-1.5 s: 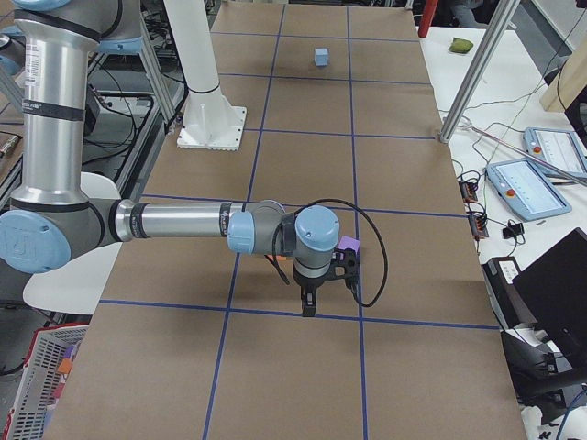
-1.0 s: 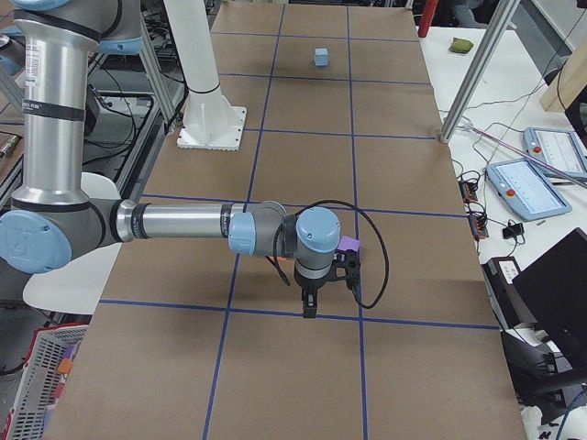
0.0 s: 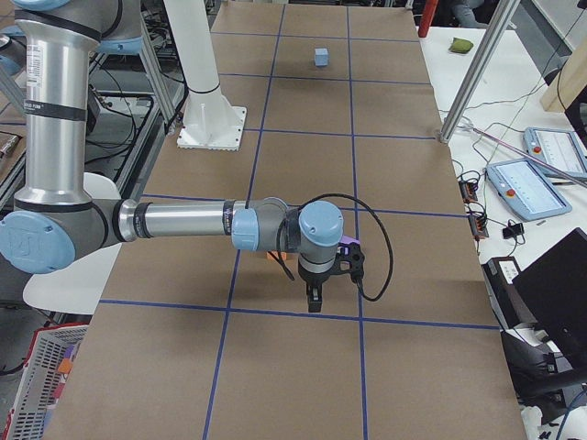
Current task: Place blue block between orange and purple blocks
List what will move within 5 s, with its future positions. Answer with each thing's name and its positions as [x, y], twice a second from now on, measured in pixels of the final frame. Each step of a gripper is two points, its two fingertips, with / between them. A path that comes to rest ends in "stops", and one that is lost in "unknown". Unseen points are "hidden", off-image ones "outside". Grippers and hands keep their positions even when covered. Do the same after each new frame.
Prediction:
light blue block: [321, 57] [321, 57] [321, 57] [321, 57] [321, 57] [321, 58] [322, 67] [322, 76] [323, 86] [324, 102] [326, 118]
robot's left gripper: outside/[335, 4] [328, 17]/[330, 26] [318, 36]/[321, 45] [318, 43]/[320, 53] [318, 46]/[320, 56] [317, 52]/[319, 62] [317, 56]/[318, 62] [322, 56]/[323, 62] [319, 82]/[319, 89] [326, 110]/[325, 118] [325, 124]/[324, 131]
robot's right gripper: [311, 273]/[313, 305] [311, 273]/[313, 306] [311, 273]/[313, 305] [311, 273]/[313, 305] [312, 273]/[314, 306] [312, 274]/[314, 306] [313, 272]/[316, 304] [320, 263]/[324, 295] [320, 263]/[323, 294] [322, 257]/[324, 289] [328, 243]/[329, 275]

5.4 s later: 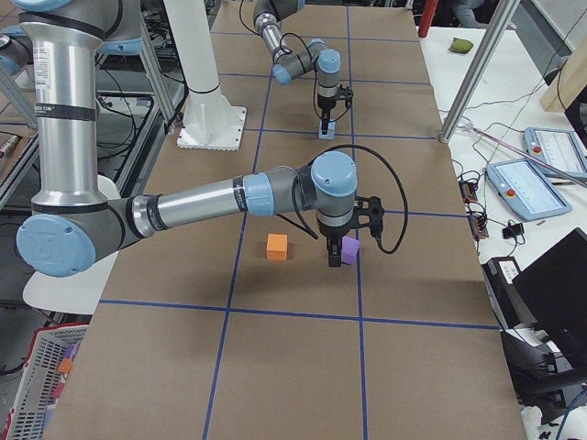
light blue block: [327, 129] hidden [327, 129] [327, 129] [327, 129] [327, 129] [327, 129] [327, 125] [329, 120] [329, 124] [327, 150]
robot's left gripper: [324, 122]/[322, 135] [330, 109]/[329, 123] [337, 71]/[336, 83] [343, 27]/[339, 38] outside/[344, 6] outside stops
robot's right gripper: [334, 230]/[334, 262] [346, 193]/[348, 223] [346, 126]/[347, 150] [327, 101]/[327, 118] [325, 104]/[325, 120] [325, 111]/[325, 125] [327, 118]/[327, 132] [327, 126]/[327, 138] [328, 120]/[328, 128] [329, 119]/[329, 128] [326, 160]/[327, 171]

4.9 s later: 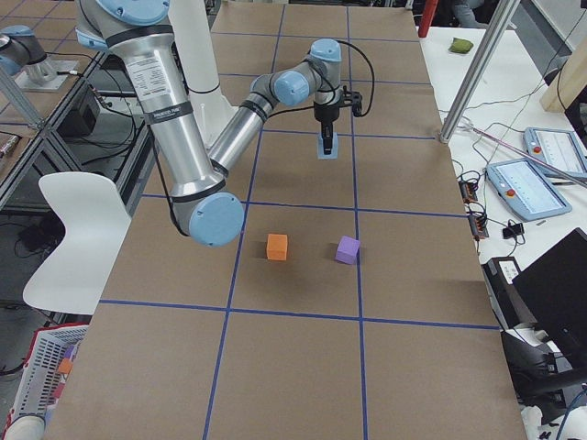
light blue block: [327, 146] [323, 186] [319, 226] [317, 244] [315, 243] [314, 242] [311, 244] stops
robot's right gripper: [326, 154]/[327, 165] [323, 200]/[325, 212] [320, 232]/[321, 246] [315, 242]/[315, 255] [311, 240]/[312, 253] [313, 237]/[314, 249] [310, 239]/[310, 252] [310, 239]/[310, 256] [316, 232]/[317, 254] [333, 225]/[337, 251] [317, 264]/[323, 297]

